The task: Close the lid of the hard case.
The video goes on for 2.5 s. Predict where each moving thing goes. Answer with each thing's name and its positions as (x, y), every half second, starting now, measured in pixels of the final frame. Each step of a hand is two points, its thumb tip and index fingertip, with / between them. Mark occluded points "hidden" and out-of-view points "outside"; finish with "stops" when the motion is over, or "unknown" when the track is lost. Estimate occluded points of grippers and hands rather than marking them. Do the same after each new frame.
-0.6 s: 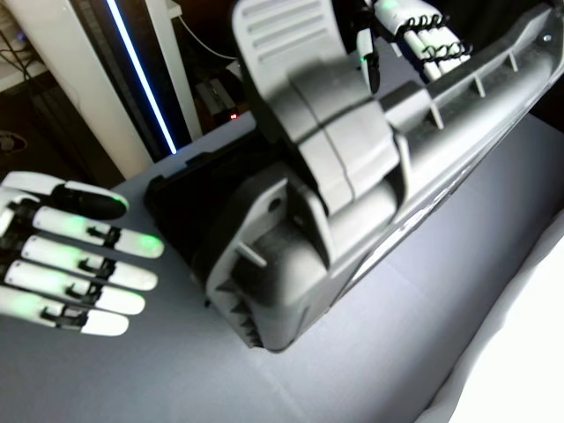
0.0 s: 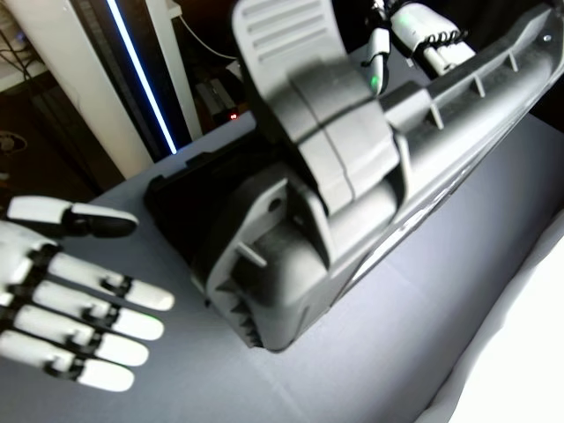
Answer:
black hard case lid: (370, 172) (370, 172) (370, 172) (370, 172) (308, 153) (270, 162)
left robot hand: (137, 225)/(174, 302) (183, 267)/(229, 375) (218, 282)/(286, 386) (240, 276)/(320, 375) (199, 222)/(292, 297) (175, 191)/(264, 229)
right robot hand: (376, 95)/(459, 93) (402, 115)/(498, 127) (419, 121)/(521, 146) (426, 123)/(530, 154) (404, 95)/(480, 127) (376, 72)/(449, 100)

